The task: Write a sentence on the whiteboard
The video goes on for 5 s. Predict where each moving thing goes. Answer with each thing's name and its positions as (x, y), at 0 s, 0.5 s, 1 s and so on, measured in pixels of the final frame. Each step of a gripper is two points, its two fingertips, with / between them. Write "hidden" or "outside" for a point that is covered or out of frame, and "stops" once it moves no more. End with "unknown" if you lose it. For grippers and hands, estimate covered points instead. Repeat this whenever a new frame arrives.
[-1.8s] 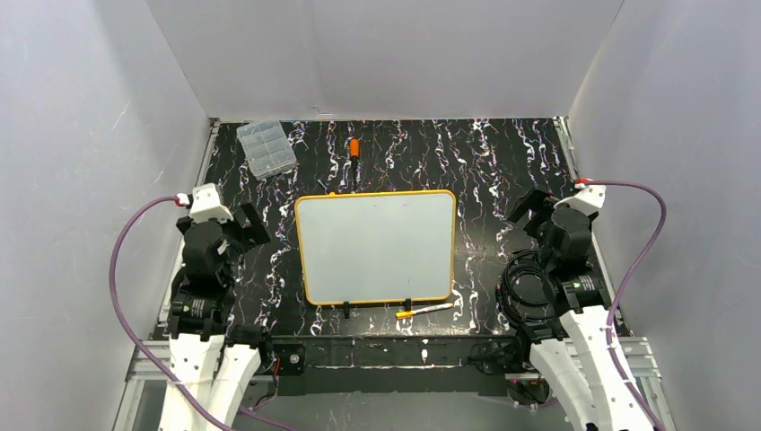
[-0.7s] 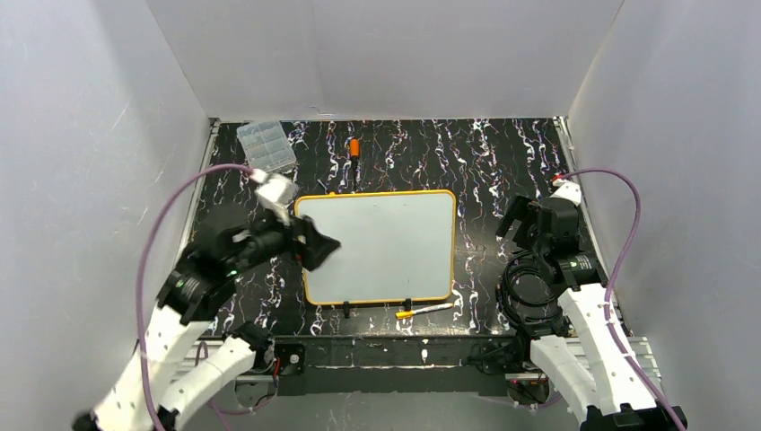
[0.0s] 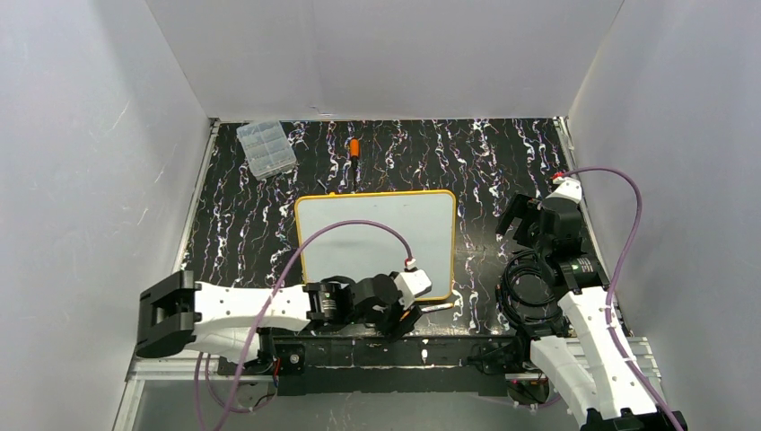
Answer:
white marker pen: (428, 310) (428, 310) (428, 310) (428, 310) (428, 310) (428, 310) (428, 310) (428, 310) (428, 310) (428, 309) (431, 287)
robot's left gripper: (402, 307)/(414, 326) (406, 311)/(414, 323) (401, 312)/(407, 321) (405, 315)/(411, 323) (398, 309)/(408, 321) (395, 307)/(407, 321) (401, 310)/(412, 324) (403, 317)/(411, 328) (407, 316)/(414, 325) (410, 325)/(411, 328) (420, 332)/(421, 335)
robot's right gripper: (501, 216)/(536, 227) (504, 214)/(539, 225) (510, 209)/(546, 222) (511, 209)/(547, 222) (510, 210)/(546, 223) (510, 210)/(546, 223) (510, 210)/(546, 223) (510, 210)/(545, 223) (509, 210)/(545, 223) (509, 211)/(545, 223) (504, 202)/(541, 209)

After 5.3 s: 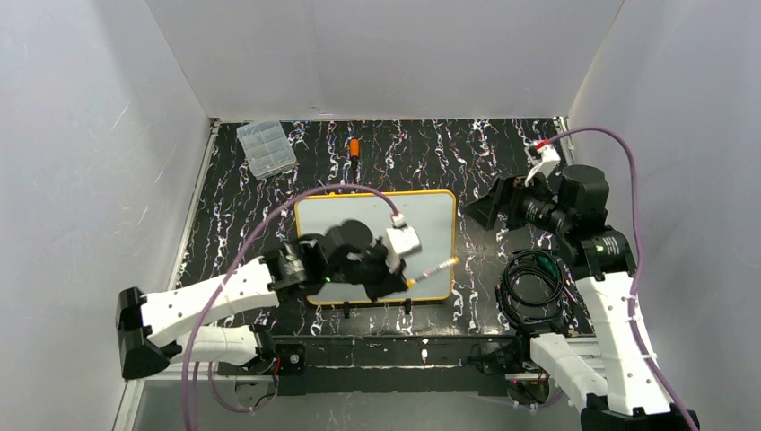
white marker pen: (433, 271) (413, 264) (417, 274) (417, 269) (417, 265) (415, 268) (416, 269) (415, 268) (420, 264) (435, 234) (436, 214)
orange marker cap: (408, 283) (388, 275) (392, 283) (391, 277) (390, 271) (389, 274) (389, 275) (384, 274) (357, 273) (312, 227) hidden
robot's left gripper: (407, 284)/(408, 287) (388, 275)/(389, 278) (392, 283)/(393, 286) (393, 283)/(393, 286) (392, 263)/(394, 281) (395, 277)/(393, 288) (395, 278)/(395, 281) (391, 274)/(391, 278) (367, 283)/(367, 287) (297, 211)/(301, 212) (268, 250)/(271, 248)
robot's right gripper: (463, 207)/(490, 202) (441, 236)/(448, 229) (413, 271)/(417, 264) (414, 276)/(414, 274) (414, 266)/(414, 263) (413, 267)/(413, 265) (413, 269)/(412, 267) (413, 268)/(413, 265) (433, 268)/(433, 264) (444, 233)/(446, 230) (443, 218)/(446, 215)

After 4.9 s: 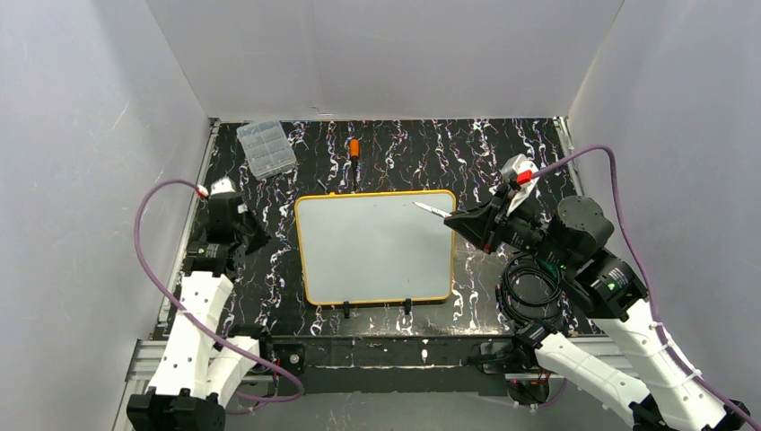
white marker pen: (438, 213) (428, 217) (431, 220) (429, 217) (411, 218) (372, 235) (343, 244) (333, 235) stops
robot's left gripper: (260, 234)/(263, 232) (276, 272)/(279, 270) (274, 279)/(285, 270) (259, 250)/(280, 235) (274, 224)/(301, 221) (290, 223)/(313, 224) (301, 228)/(313, 228) (305, 228)/(308, 228) (301, 230)/(311, 230) (309, 233)/(315, 233) (306, 235)/(309, 235)
robot's right gripper: (444, 217)/(447, 214) (436, 221)/(439, 218) (436, 224)/(439, 221) (438, 221)/(441, 219) (425, 215)/(428, 213) (376, 238)/(379, 235) (341, 247)/(345, 244) (333, 238)/(337, 235) stops

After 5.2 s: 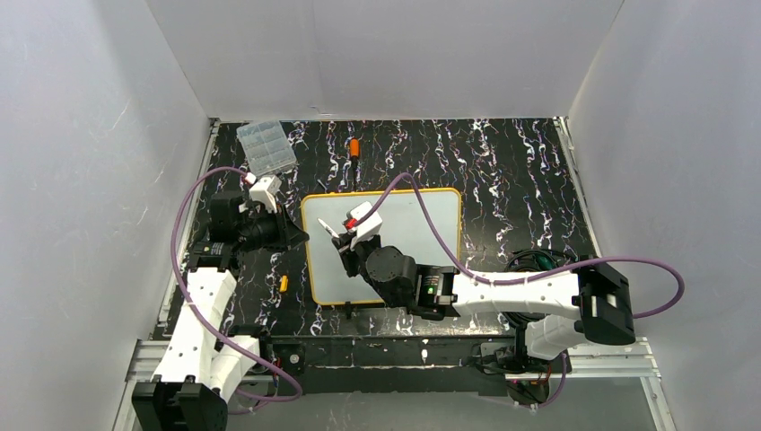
robot's right gripper: (334, 238)/(338, 235) (337, 233)/(341, 231) (334, 236)/(339, 233) (338, 235)/(342, 232) (343, 234)/(347, 232) (337, 242)/(341, 240) (337, 242)/(341, 240) (335, 236)/(339, 234) (335, 234)/(339, 232) (336, 246)/(340, 244) (339, 254)/(343, 252)

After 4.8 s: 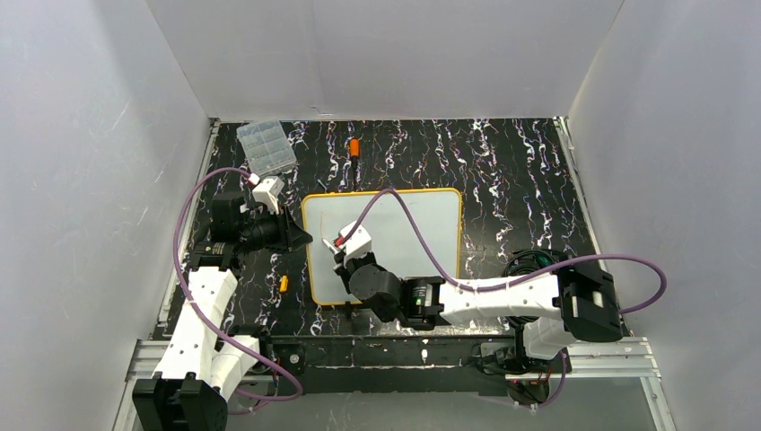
white marker pen: (334, 251) (336, 243) (335, 242) (339, 240) (345, 238) (349, 237) stops
robot's right gripper: (337, 256)/(341, 254) (338, 248)/(342, 245) (337, 247)/(341, 244) (337, 245)/(341, 243) (344, 241)/(348, 239) (351, 242)/(355, 240) (348, 243)/(352, 240) (347, 249)/(351, 247) (353, 246)/(357, 243) stops

